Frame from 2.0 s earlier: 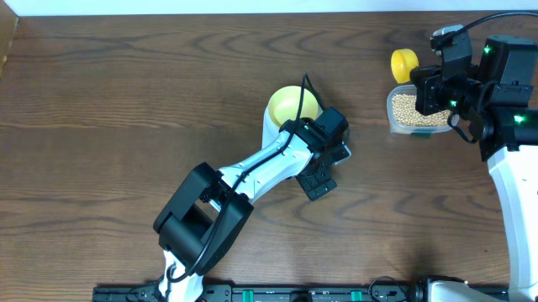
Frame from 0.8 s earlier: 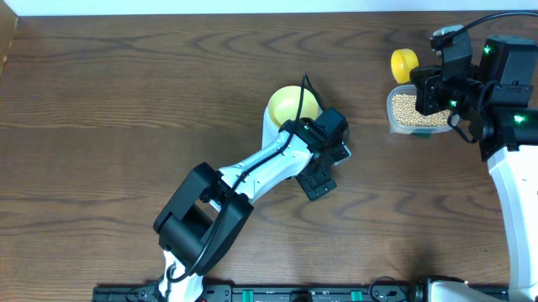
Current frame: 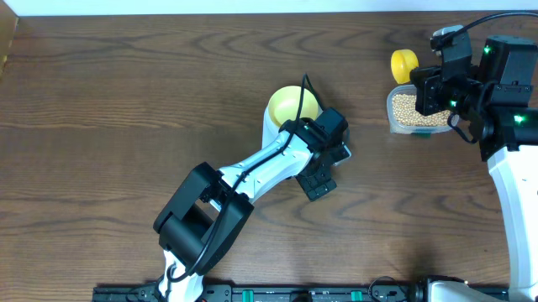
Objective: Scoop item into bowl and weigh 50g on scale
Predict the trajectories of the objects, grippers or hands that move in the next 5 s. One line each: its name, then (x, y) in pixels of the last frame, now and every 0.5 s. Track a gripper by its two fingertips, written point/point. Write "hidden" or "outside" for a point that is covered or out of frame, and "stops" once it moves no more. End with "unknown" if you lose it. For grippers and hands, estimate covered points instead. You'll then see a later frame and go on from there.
yellow scoop: (408, 66) (408, 66) (408, 66) (408, 67) (408, 67) (406, 68) (406, 68) (409, 68) (411, 69) (404, 69) (395, 71)
robot's left gripper: (301, 162)/(320, 193) (304, 144)/(324, 179) (237, 90)/(276, 114) (230, 94)/(269, 116) stops

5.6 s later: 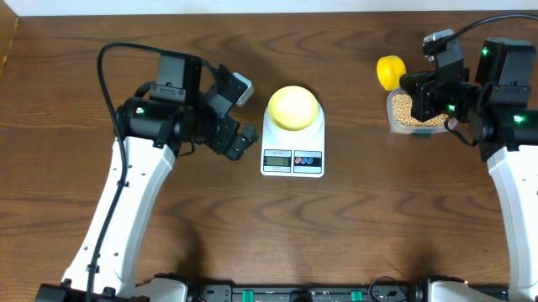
robot's left gripper: (222, 112)/(255, 138) (218, 127)/(249, 150) (226, 130)/(248, 163) (219, 118)/(242, 157) stops

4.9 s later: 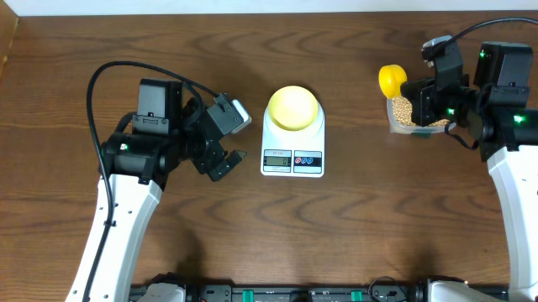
yellow scoop: (396, 82) (411, 76) (432, 66) (435, 66) (433, 70) (435, 62) (435, 58) (437, 72) (450, 86) (449, 94) (450, 98)
robot's right gripper: (402, 88)/(402, 88) (417, 81)/(417, 81) (437, 73)/(437, 73) (443, 59)/(443, 59) (436, 69)/(436, 69) (440, 54)/(440, 54) (440, 55)/(440, 55) (441, 69)/(441, 69) (457, 82)/(457, 82) (446, 87)/(446, 87) (449, 92)/(449, 92)

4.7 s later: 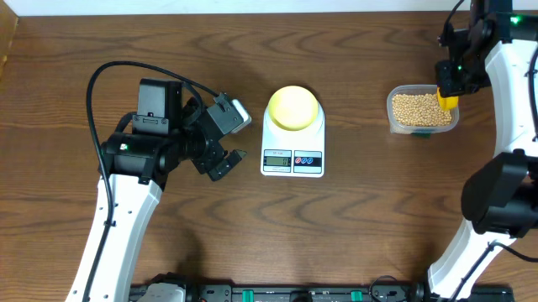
yellow scoop: (448, 96) (451, 100) (451, 102) (456, 98) (449, 100) (438, 103) (426, 105) (433, 103) (441, 100) (448, 98) (404, 91)
robot's right gripper: (448, 90)/(448, 90) (449, 92)/(449, 92) (449, 94)/(449, 94) (457, 89)/(457, 89) (448, 94)/(448, 94) (436, 100)/(436, 100) (421, 103)/(421, 103) (436, 101)/(436, 101) (466, 103)/(466, 103) (464, 96)/(464, 96) (423, 88)/(423, 88)

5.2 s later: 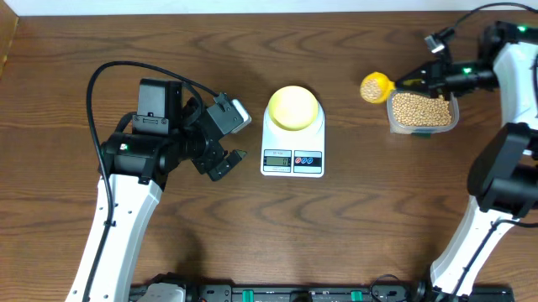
yellow scoop: (380, 87) (339, 81) (321, 83) (308, 87) (302, 94) (301, 90) (299, 90) (296, 88) (321, 76) (366, 67) (404, 89)
robot's right gripper: (395, 84)/(395, 84) (352, 77)/(352, 77) (327, 81)/(327, 81) (315, 83)/(315, 83) (306, 93)/(306, 93) (307, 89)/(307, 89) (308, 89)/(308, 89) (302, 89)/(302, 89) (311, 74)/(311, 74) (373, 68)/(373, 68) (423, 85)/(423, 85)

